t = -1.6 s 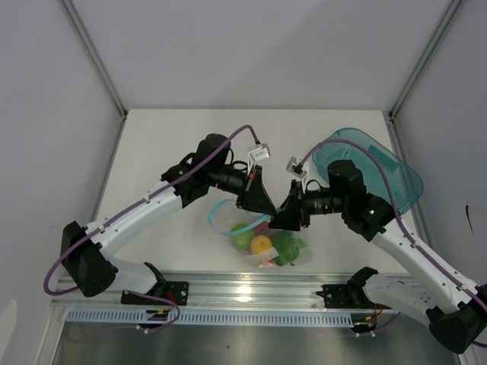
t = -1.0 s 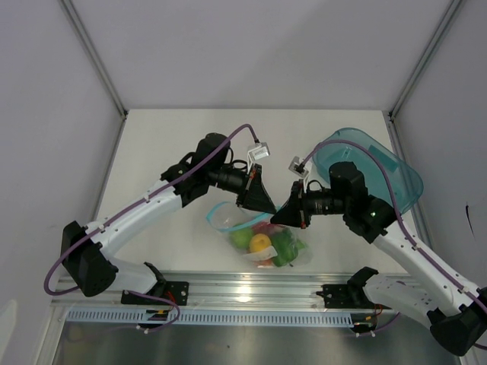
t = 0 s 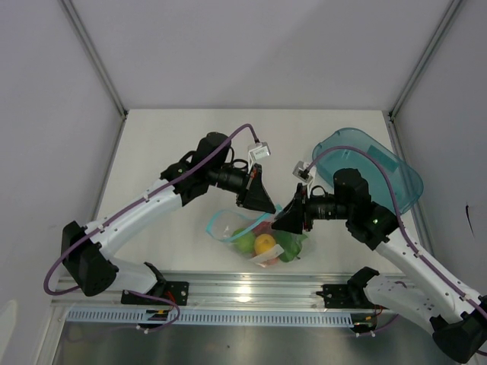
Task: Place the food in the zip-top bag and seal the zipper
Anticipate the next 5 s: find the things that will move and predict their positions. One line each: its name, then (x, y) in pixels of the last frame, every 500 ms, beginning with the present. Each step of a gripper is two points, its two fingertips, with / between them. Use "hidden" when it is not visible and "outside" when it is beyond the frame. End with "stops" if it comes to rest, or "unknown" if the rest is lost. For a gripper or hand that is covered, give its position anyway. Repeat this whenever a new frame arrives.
robot's left gripper: (276, 210)/(276, 210) (274, 207)/(276, 216) (266, 215)/(269, 222) (265, 219)/(265, 219) (265, 220)/(265, 220) (266, 220)/(266, 220) (266, 220)/(266, 220) (266, 219)/(266, 221) (274, 208)/(275, 213) (275, 205)/(277, 211) (278, 201)/(281, 207)
robot's right gripper: (271, 225)/(274, 220) (273, 223)/(273, 223) (273, 220)/(273, 220) (272, 226)/(276, 215) (267, 227)/(275, 211) (272, 216)/(275, 209) (273, 216)/(274, 214) stops

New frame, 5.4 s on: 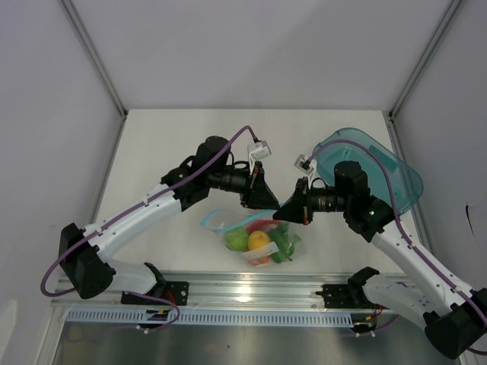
clear zip-top bag of toy food: (256, 236) (259, 235) (261, 233) (260, 234) (258, 235) (262, 234) (270, 230) (272, 229) (267, 231) (263, 233) (261, 232)
robot's left gripper: (279, 204)/(280, 207) (279, 208)/(279, 208) (279, 206)/(279, 206) (278, 208)/(278, 209) (276, 211)/(276, 211) (277, 206)/(277, 206) (277, 204)/(277, 204) (276, 205)/(276, 205) (274, 206)/(274, 206) (270, 205)/(270, 205) (268, 209)/(268, 209)
robot's right gripper: (273, 215)/(273, 215) (273, 213)/(273, 213) (279, 208)/(279, 208) (275, 216)/(276, 214) (271, 219)/(271, 219) (277, 208)/(277, 208) (282, 201)/(282, 201) (274, 213)/(279, 207) (271, 216)/(273, 211) (267, 216)/(267, 215) (264, 217)/(264, 217)

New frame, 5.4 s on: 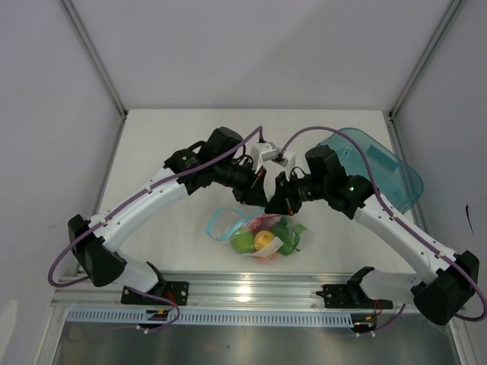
clear zip-top bag of toy food: (260, 232) (261, 230) (263, 229) (265, 234) (267, 240) (259, 236) (245, 231) stops
robot's left gripper: (267, 205)/(267, 205) (271, 194)/(271, 195) (268, 196)/(272, 202) (263, 204)/(268, 218) (264, 224)/(264, 224) (257, 210)/(257, 210) (254, 212)/(254, 212) (253, 215)/(253, 215) stops
robot's right gripper: (265, 210)/(265, 210) (273, 198)/(273, 198) (267, 213)/(267, 213) (269, 223)/(269, 223) (270, 225)/(270, 225) (270, 225)/(271, 219) (265, 216)/(267, 212) (265, 210)/(267, 206) (265, 211)/(265, 210) (266, 216)/(267, 213) (267, 215)/(267, 215)

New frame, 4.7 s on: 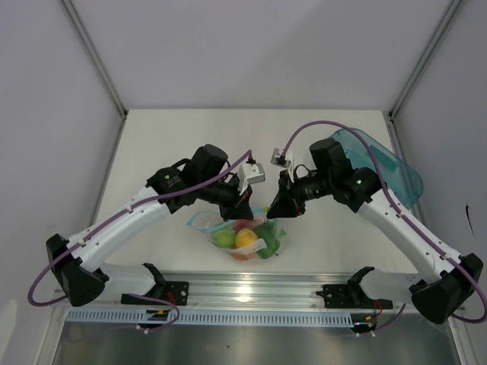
robot's left gripper: (253, 217)/(253, 217) (253, 216)/(254, 219) (262, 208)/(264, 217) (265, 212)/(265, 212) (264, 206)/(264, 206) (261, 204)/(261, 204) (251, 203)/(251, 203) (248, 211)/(248, 211) (252, 215)/(252, 215) stops
robot's right gripper: (267, 216)/(267, 213) (265, 214)/(265, 214) (264, 213)/(264, 213) (264, 212)/(264, 212) (268, 205)/(268, 205) (271, 201)/(271, 201) (274, 200)/(274, 200) (267, 213)/(272, 205) (263, 209)/(270, 197) (263, 210)/(270, 194) (256, 218)/(259, 209)

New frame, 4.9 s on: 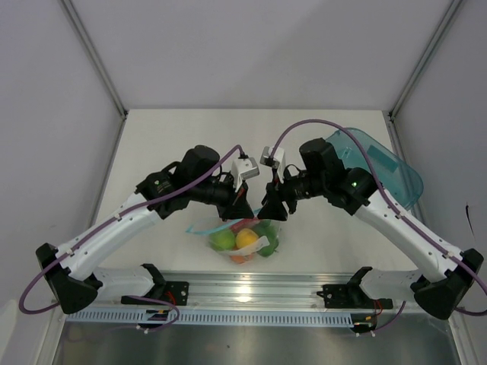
clear zip-top bag of toy food: (240, 236) (242, 234) (245, 230) (252, 224) (260, 222) (268, 221) (273, 221) (273, 221) (272, 218) (265, 209) (269, 190)
robot's left gripper: (253, 215)/(253, 215) (253, 215)/(253, 215) (256, 210)/(256, 210) (256, 205)/(256, 205) (251, 206)/(251, 206) (248, 205)/(248, 205) (241, 203)/(242, 204) (238, 204)/(238, 204) (229, 199)/(238, 208) (206, 187)/(228, 204) (210, 197)/(229, 211)
robot's right gripper: (258, 216)/(261, 204) (258, 216)/(258, 216) (266, 210)/(266, 210) (282, 201)/(282, 201) (292, 200)/(292, 200) (300, 200)/(300, 200) (306, 200)/(306, 200) (306, 200)/(306, 200) (308, 201)/(308, 201) (297, 188)/(297, 188) (280, 156)/(306, 154)

